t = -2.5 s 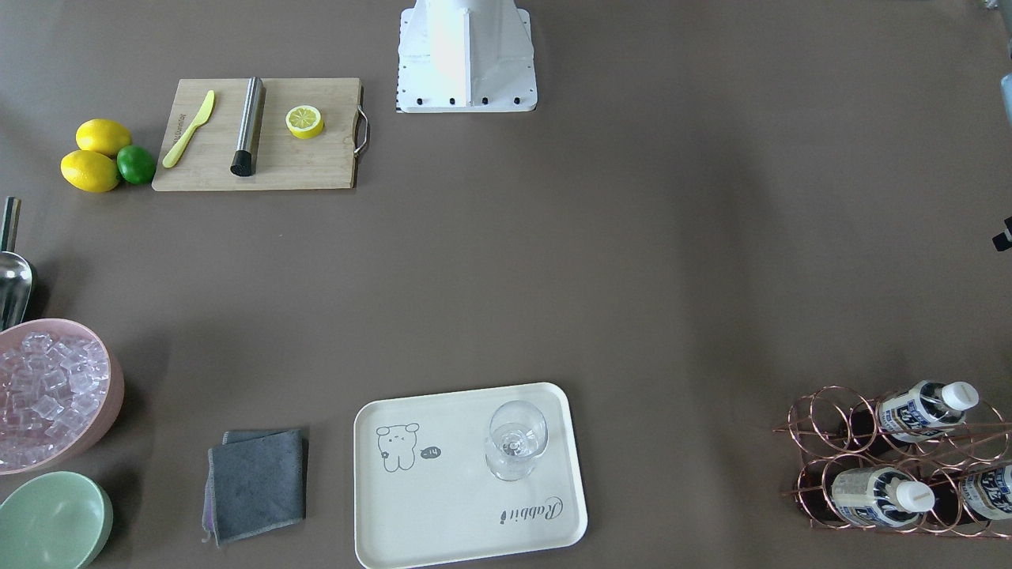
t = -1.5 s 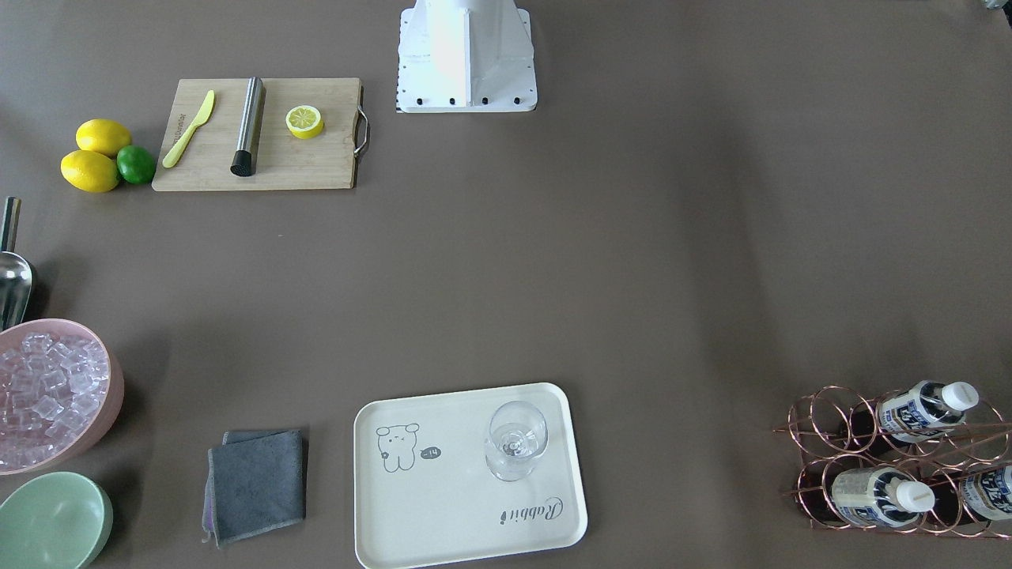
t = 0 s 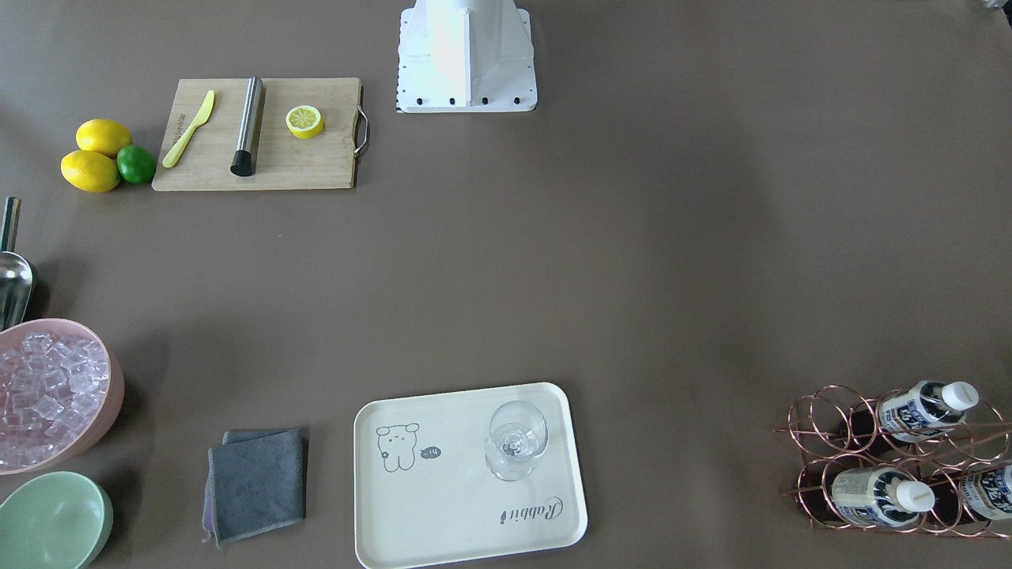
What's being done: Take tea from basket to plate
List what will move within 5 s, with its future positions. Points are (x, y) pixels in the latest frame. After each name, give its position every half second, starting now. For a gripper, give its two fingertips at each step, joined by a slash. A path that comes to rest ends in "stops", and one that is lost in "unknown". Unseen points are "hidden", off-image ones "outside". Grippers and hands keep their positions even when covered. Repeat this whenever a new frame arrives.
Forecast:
copper wire basket: (909, 462) (909, 462) (909, 462) (909, 462) (909, 462) (909, 462) (909, 462) (909, 462) (911, 458) (914, 453) (916, 441)
tea bottle with white cap: (865, 496) (865, 496) (865, 496) (865, 496) (865, 496) (865, 496) (865, 496) (865, 496) (874, 498) (889, 500) (901, 494)
tea bottle with white cap: (911, 416) (911, 416) (911, 416) (911, 416) (911, 416) (911, 416) (911, 416) (911, 416) (912, 413) (915, 407) (919, 396)
tea bottle with white cap: (984, 495) (984, 495) (984, 495) (984, 495) (984, 495) (984, 495) (984, 495) (984, 495) (984, 487) (984, 473) (985, 455)

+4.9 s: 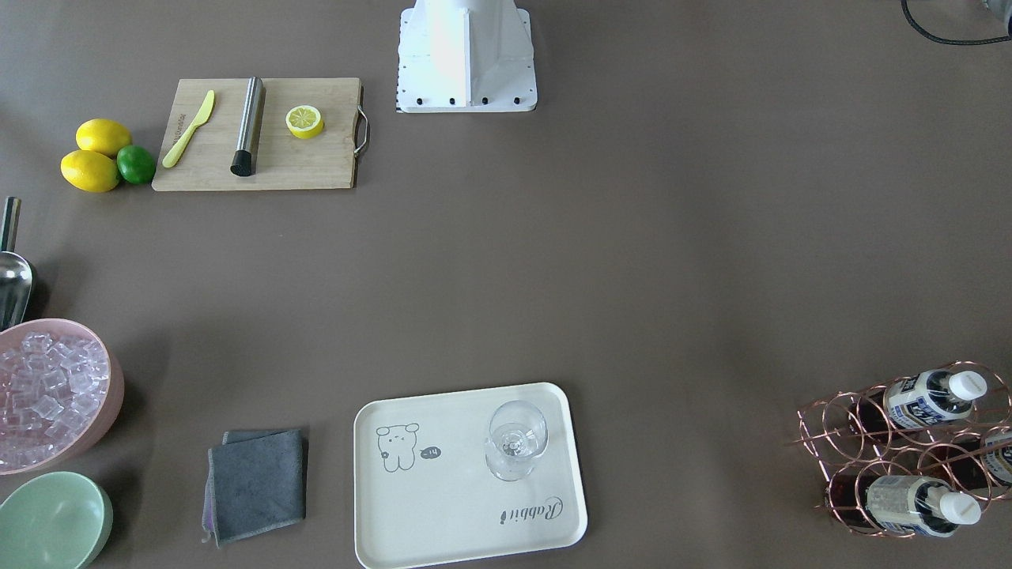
copper wire basket: (917, 449) (913, 408) (908, 367) (884, 314) (856, 261) (832, 259) (807, 258) (777, 230) (719, 209) (641, 196) (573, 182)
tea bottle with white cap: (901, 503) (898, 459) (894, 416) (857, 361) (815, 305) (790, 300) (765, 296) (724, 270) (667, 248) (600, 231) (540, 215)
tea bottle with white cap: (917, 403) (925, 365) (932, 327) (897, 275) (856, 223) (833, 221) (809, 218) (774, 192) (714, 173) (637, 160) (570, 148)
tea bottle with white cap: (984, 462) (990, 429) (995, 396) (975, 341) (951, 285) (923, 287) (894, 289) (859, 255) (796, 228) (713, 209) (641, 191)
robot's left gripper: outside outside outside outside (1010, 166)/(994, 147) (979, 151)/(963, 134) (954, 152)/(939, 135) (901, 147)/(888, 131) (762, 117)/(752, 103) (687, 105)/(678, 91) (632, 86)/(623, 73)

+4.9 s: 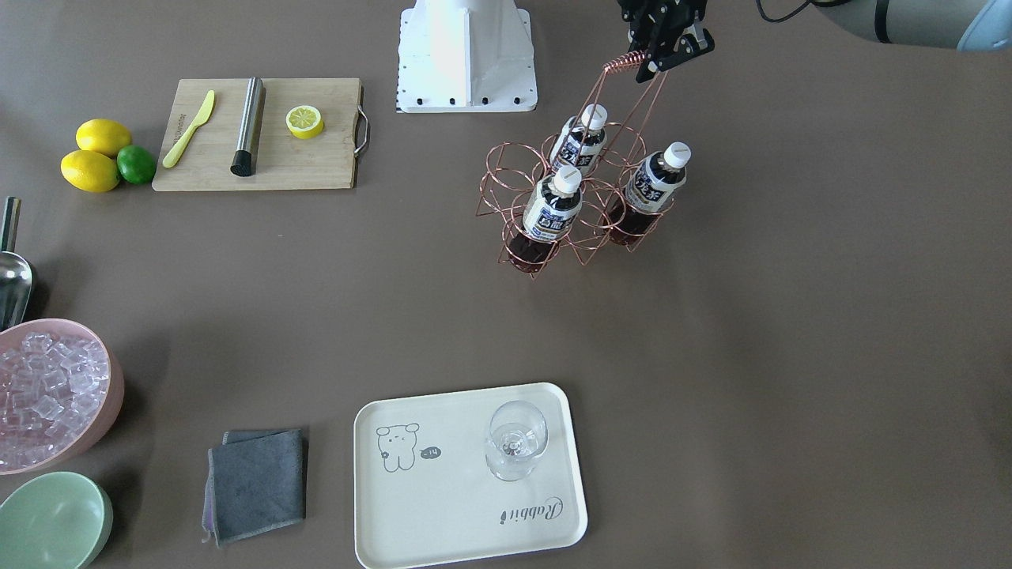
copper wire basket: (579, 185) (550, 171) (521, 159) (497, 151) (483, 144) (496, 139) stops
tea bottle with white cap: (546, 218) (517, 204) (489, 192) (463, 185) (447, 179) (458, 175) stops
tea bottle with white cap: (576, 150) (546, 138) (517, 127) (492, 122) (477, 117) (488, 111) stops
tea bottle with white cap: (647, 194) (618, 179) (589, 165) (563, 159) (547, 151) (558, 139) (564, 133) stops
robot's left gripper: (640, 89)/(631, 76) (598, 73)/(589, 60) (566, 61)/(557, 48) (526, 60)/(518, 48) (511, 59)/(503, 46) (504, 70)/(496, 58) stops
robot's right gripper: outside outside outside outside outside outside (124, 218)/(41, 205) (264, 187)/(194, 168) (399, 162)/(334, 142) (459, 174)/(399, 157) (478, 157)/(423, 145)

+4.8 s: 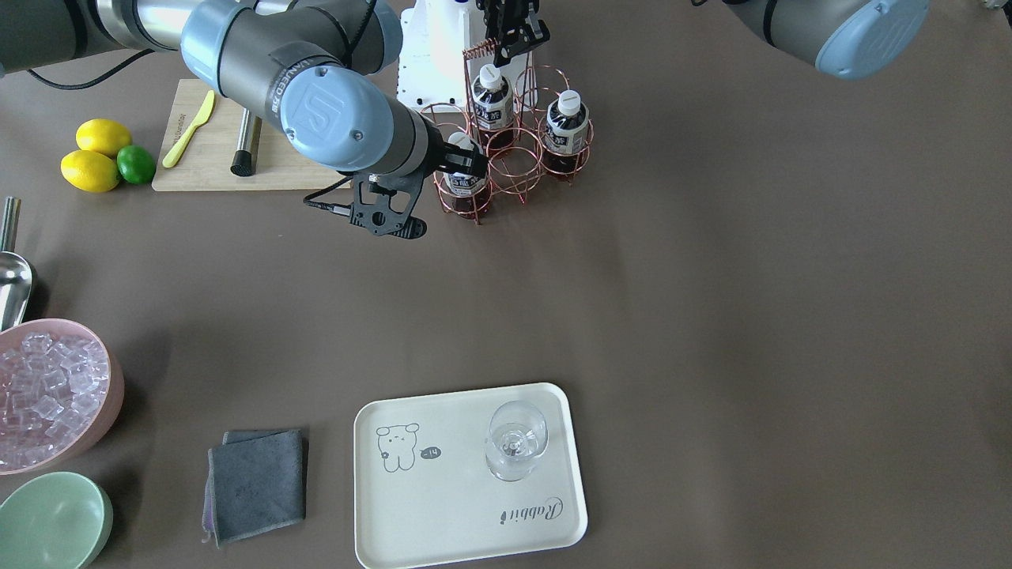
copper wire basket: (503, 136) (503, 136) (503, 136) (503, 136) (503, 137) (503, 137) (485, 152) (473, 169) (515, 160) (627, 237) (739, 313)
tea bottle with white cap: (463, 172) (463, 172) (463, 170) (457, 188) (441, 242) (424, 295) (401, 359) (386, 424) (396, 469) (402, 468) (409, 467)
tea bottle with white cap: (493, 107) (493, 107) (493, 107) (493, 108) (493, 109) (493, 110) (477, 128) (468, 143) (510, 124) (621, 201) (732, 278)
tea bottle with white cap: (564, 133) (564, 133) (564, 133) (564, 133) (564, 134) (564, 135) (552, 155) (547, 176) (590, 162) (710, 235) (830, 309)
robot's left gripper: (501, 77)/(493, 65) (500, 78)/(493, 65) (500, 78)/(493, 66) (501, 79)/(493, 66) (500, 80)/(493, 68) (501, 82)/(493, 70) (504, 78)/(496, 65) (511, 64)/(501, 51) (559, 81)/(546, 69) (679, 125)/(661, 115) (836, 200)/(814, 189)
robot's right gripper: (472, 166)/(414, 152) (479, 151)/(431, 141) (468, 148)/(446, 143) (469, 140)/(448, 135) (437, 161)/(415, 154) (422, 246)/(397, 234) (377, 331)/(350, 323) (367, 403)/(339, 399) (389, 434)/(360, 435) (398, 430)/(370, 433) (403, 426)/(370, 431)

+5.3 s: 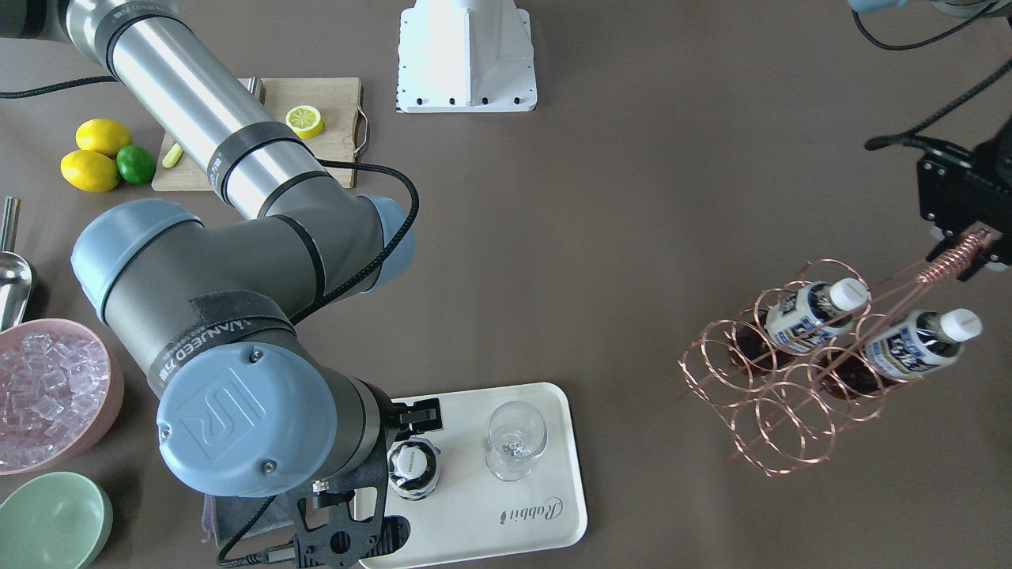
copper wire basket: (806, 359) (849, 404) (891, 449) (903, 466) (895, 465) (888, 465) (877, 471) (871, 475) stops
tea bottle with white cap: (799, 324) (852, 368) (905, 413) (917, 430) (903, 429) (890, 429) (880, 435) (875, 439) (872, 438) (868, 433) (865, 429)
tea bottle with white cap: (901, 352) (939, 410) (977, 468) (986, 492) (978, 494) (970, 497) (960, 505) (955, 509) (953, 508) (950, 504) (947, 500)
robot's left gripper: (952, 270)/(927, 256) outside outside outside outside outside outside outside outside outside outside
robot's right gripper: (416, 424)/(361, 434) (417, 371)/(332, 386) (282, 261)/(197, 277) (85, 165)/(0, 187) outside outside outside outside outside outside outside

